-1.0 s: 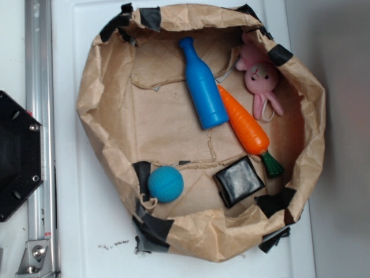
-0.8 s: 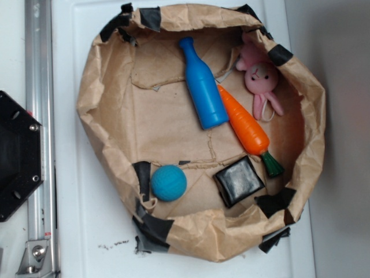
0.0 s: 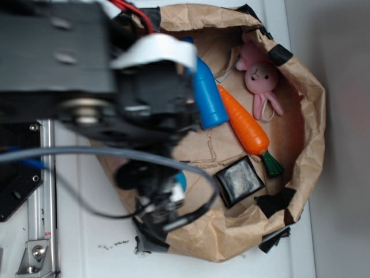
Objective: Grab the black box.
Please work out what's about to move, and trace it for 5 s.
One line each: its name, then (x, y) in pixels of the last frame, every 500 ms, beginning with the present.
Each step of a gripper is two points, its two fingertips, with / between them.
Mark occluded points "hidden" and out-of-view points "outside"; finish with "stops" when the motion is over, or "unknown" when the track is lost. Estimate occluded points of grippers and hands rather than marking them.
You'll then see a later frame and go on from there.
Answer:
black box: (239, 181) (239, 181) (239, 181) (239, 181) hidden hidden hidden (237, 193) stops
teal ball: (168, 183) (168, 183) (168, 183) (168, 183) hidden hidden hidden (144, 176) (156, 177) hidden (156, 177)
black robot gripper: (155, 204)/(132, 120) (224, 193)/(198, 127) (254, 200)/(228, 146) (253, 207)/(228, 159) (232, 213)/(214, 173) (212, 217)/(196, 172) (200, 218)/(179, 161) (209, 216)/(181, 152) (246, 217)/(219, 152) (258, 211)/(229, 154) (244, 218)/(214, 158)

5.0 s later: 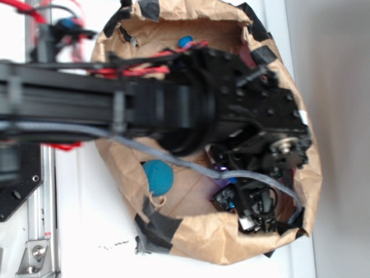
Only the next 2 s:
black robot gripper: (244, 218)/(214, 158) (243, 219)/(213, 167) (244, 220)/(221, 181) (232, 216)/(215, 182) (184, 196)/(160, 135)

